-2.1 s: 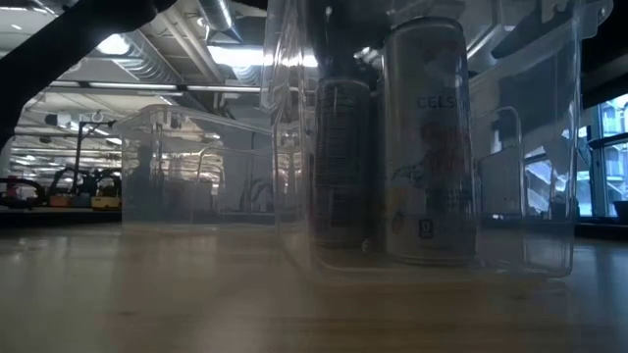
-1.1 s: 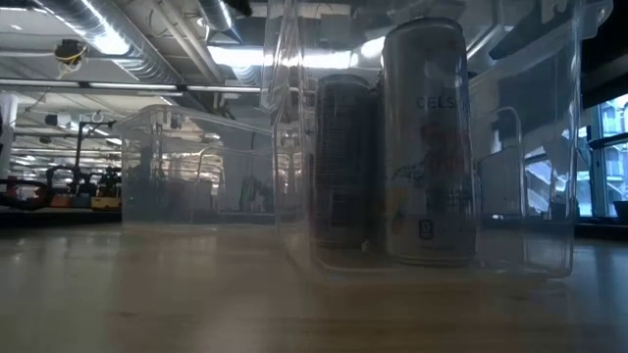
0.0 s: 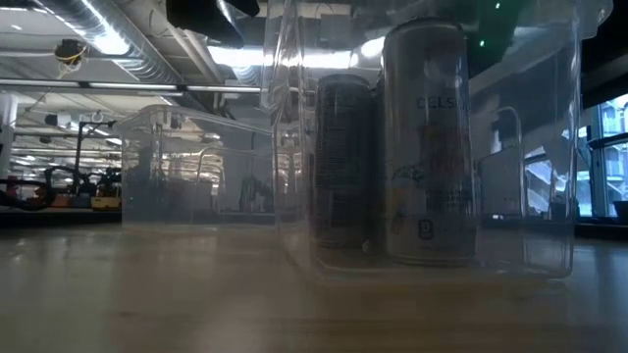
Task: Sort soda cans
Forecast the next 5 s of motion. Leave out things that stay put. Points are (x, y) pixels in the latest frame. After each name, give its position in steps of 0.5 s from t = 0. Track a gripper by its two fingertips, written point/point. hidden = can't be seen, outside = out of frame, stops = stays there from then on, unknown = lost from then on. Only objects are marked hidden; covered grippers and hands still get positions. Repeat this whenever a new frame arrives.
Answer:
robot's left gripper: (243, 44)/(256, 14) (243, 45)/(256, 15) (243, 44)/(255, 15) (243, 47)/(255, 18) (242, 57)/(255, 30) (241, 57)/(255, 30) (241, 58)/(255, 29) (241, 58)/(256, 28) (240, 58)/(256, 28) (228, 67)/(248, 36) (169, 99)/(196, 95)
robot's right gripper: (457, 113)/(476, 110) (455, 152)/(476, 150) (455, 156)/(477, 153) (454, 156)/(478, 152) (453, 174)/(477, 170) (453, 181)/(476, 177) (454, 180)/(474, 177) (453, 182)/(478, 179) (454, 181)/(474, 179) (464, 156)/(482, 154) (462, 105)/(481, 107)

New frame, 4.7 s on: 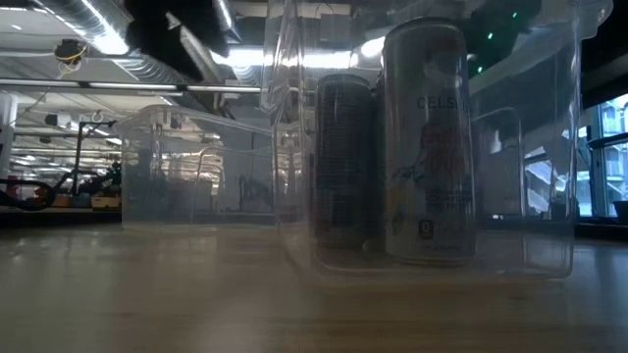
small clear plastic bin: (208, 169) (208, 169) (205, 169) (201, 166) (196, 163) stops
orange Fanta can: hidden hidden hidden hidden hidden hidden (334, 53) (278, 74) (271, 89) (271, 101) (265, 135)
robot's left gripper: (204, 80)/(228, 59) (147, 106)/(175, 110) (161, 126)/(181, 120) (196, 115)/(218, 93) (223, 122)/(251, 96) (271, 107)/(305, 64) (268, 27)/outside (228, 39)/(251, 6) (205, 94)/(231, 85) (210, 120)/(235, 113) (187, 103)/(211, 88)
robot's right gripper: (463, 132)/(482, 131) (463, 100)/(482, 103) (452, 91)/(470, 97) (438, 69)/(453, 80) (404, 29)/(414, 45) (382, 28)/(392, 45) (343, 18)/(352, 39) (291, 43)/(303, 63) (278, 56)/(290, 74) (264, 57)/(278, 76) (256, 106)/(273, 116)

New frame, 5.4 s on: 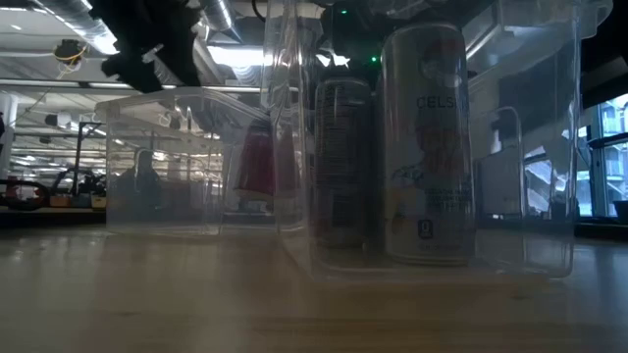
small clear plastic bin: (196, 162) (196, 162) (218, 158) stops
clear plastic bin: (428, 135) (428, 135) (489, 139) stops
white Celsius can: (429, 142) (429, 142) (507, 139) stops
white Celsius can: (342, 162) (342, 162) (402, 163) (405, 162) stops
orange Fanta can: (261, 162) (261, 162) (263, 162) (250, 168) (236, 175) (234, 183) (230, 187) stops
robot's left gripper: (174, 107)/(201, 95) (118, 135)/(152, 133) (132, 132)/(162, 115) (135, 131)/(166, 115) (137, 130)/(167, 114) (137, 130)/(167, 114) (137, 130)/(167, 114) (140, 114)/(163, 93) (204, 27)/outside outside outside
robot's right gripper: (256, 124)/(273, 131) (256, 125)/(273, 131) (255, 125)/(271, 132) (217, 128)/(236, 136) (220, 148)/(240, 150) (221, 155)/(244, 156) (218, 147)/(243, 150) (247, 54)/(265, 66) outside/(351, 12) outside/(422, 3) (467, 65)/(450, 65)

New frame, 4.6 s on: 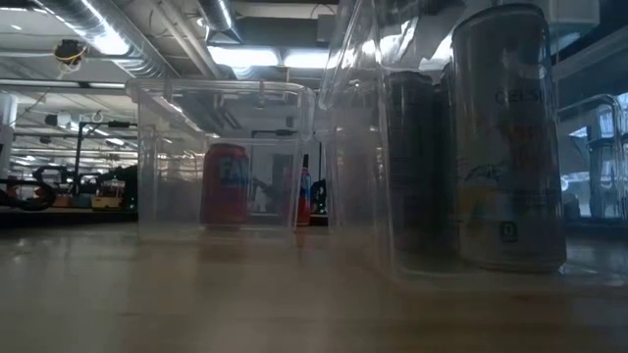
orange Fanta can: hidden hidden hidden hidden hidden hidden hidden hidden hidden (175, 12) (218, 44)
robot's left gripper: outside outside outside outside outside outside outside outside outside outside (209, 36)/(218, 16)
robot's right gripper: outside/(429, 12) (464, 67)/(449, 67) (462, 65)/(447, 65) (455, 61)/(441, 61) (453, 59)/(440, 60) (456, 58)/(441, 61) (456, 58)/(440, 61) (456, 59)/(440, 61) (455, 58)/(439, 60) (455, 57)/(439, 60) (446, 50)/(431, 54)

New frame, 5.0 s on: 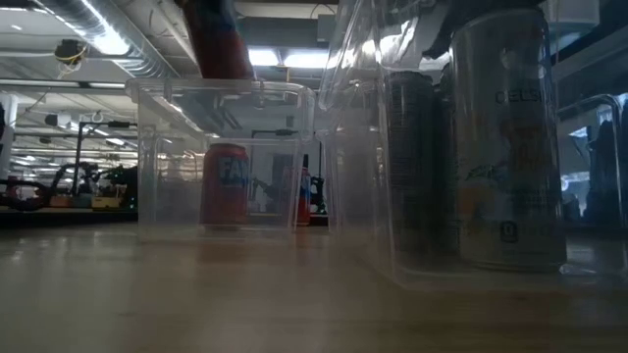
orange Fanta can: (218, 44) (218, 100) (216, 150) (213, 173) (210, 182) stops
robot's left gripper: (209, 36)/(218, 16) (225, 81)/(232, 70) (213, 137)/(217, 130) (207, 164)/(210, 161) (213, 147)/(214, 141) (279, 80)/(295, 67) (272, 95)/(295, 88) (262, 109)/(289, 104) (285, 128)/(314, 119) (285, 160)/(314, 155) (287, 184)/(316, 181)
robot's right gripper: (446, 50)/(431, 54) (445, 49)/(431, 54) (440, 48)/(429, 52) (436, 44)/(426, 49) (434, 42)/(424, 48) (433, 40)/(423, 47) (429, 37)/(419, 43) (427, 35)/(416, 40) (424, 35)/(414, 38) stops

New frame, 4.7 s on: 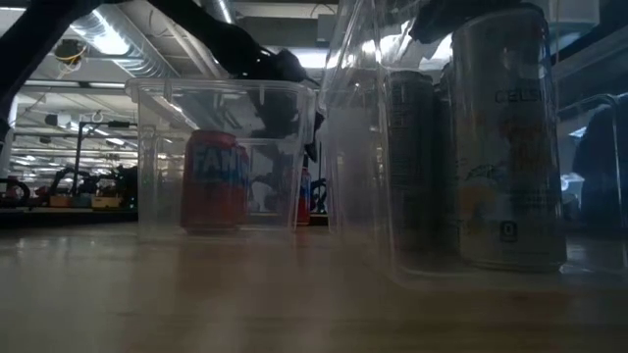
orange Fanta can: (296, 196) (297, 185) (297, 173) (293, 142) (282, 94) (274, 87) (270, 125) (272, 154) (269, 168) (269, 169) (268, 177)
robot's left gripper: (288, 166)/(317, 161) (286, 189)/(315, 187) (289, 185)/(310, 183) (291, 130)/(312, 125) (278, 75)/(298, 64) (271, 75)/(291, 62) (271, 114)/(292, 105) (271, 141)/(292, 133) (267, 159)/(287, 154) stops

